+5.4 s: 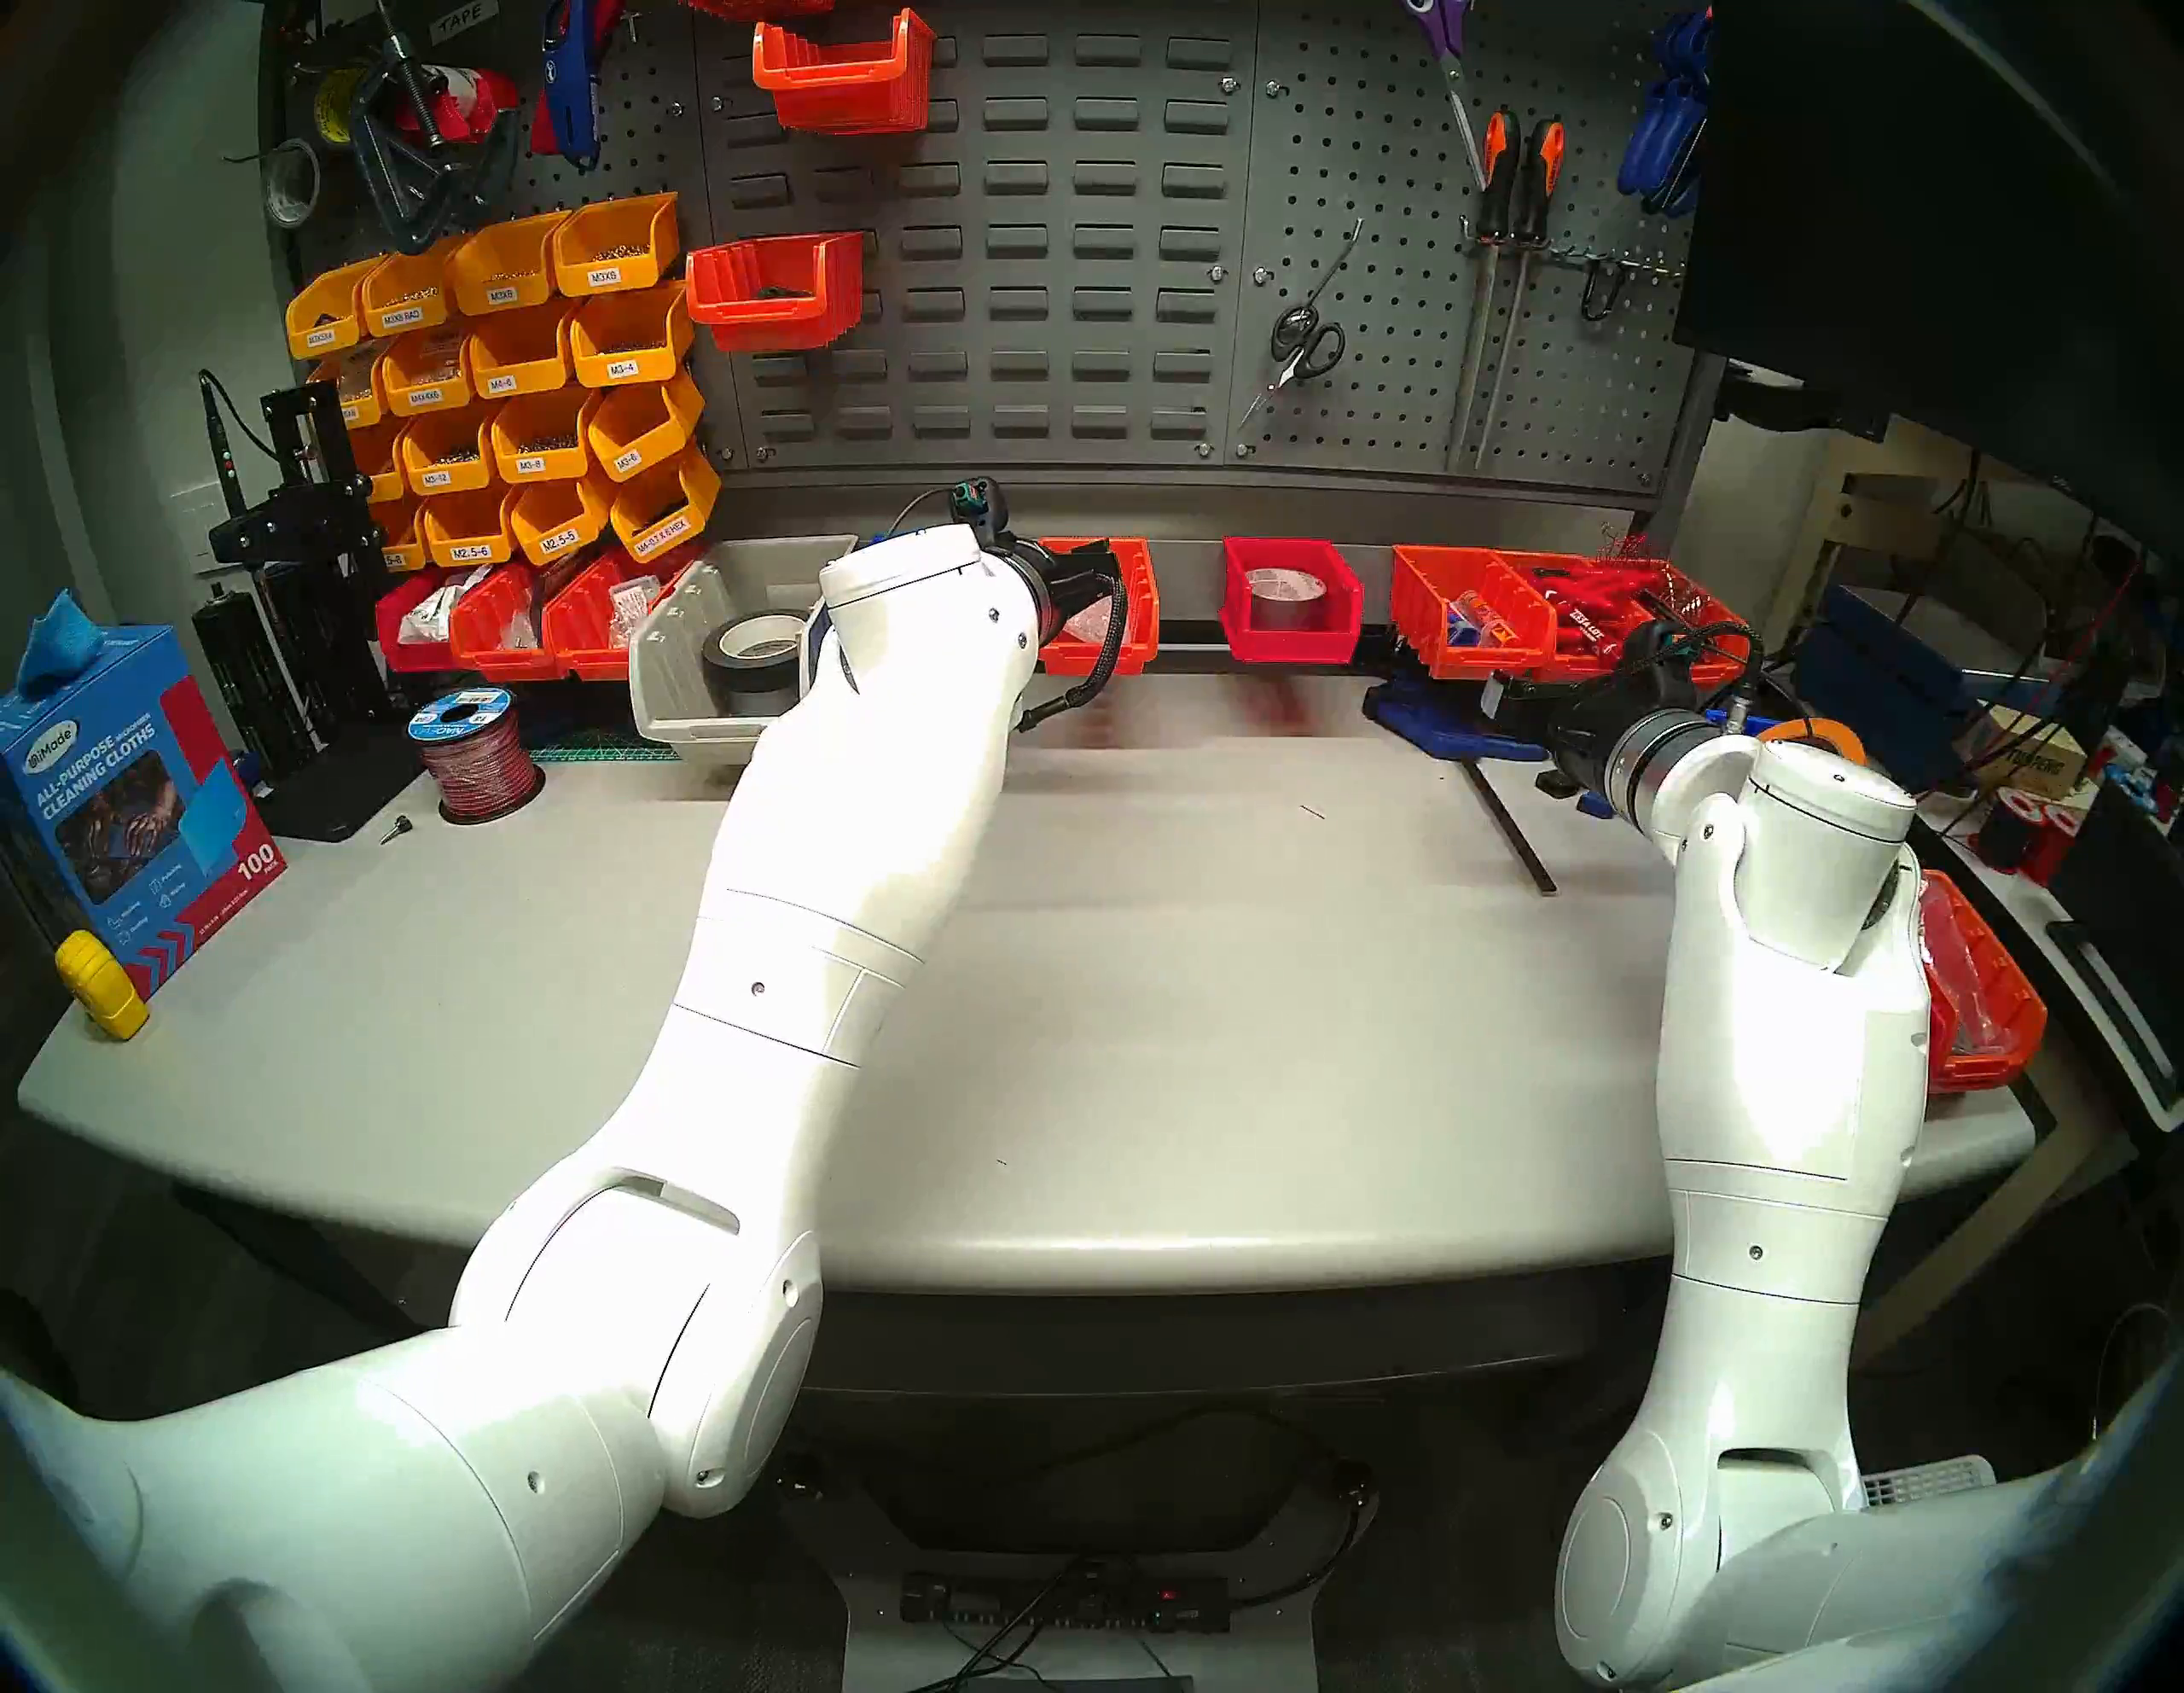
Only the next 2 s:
robot's left gripper: (1032, 578)/(1042, 575) (994, 590)/(1087, 560) (999, 515)/(1096, 471) (924, 500)/(1022, 438) (805, 611)/(900, 541)

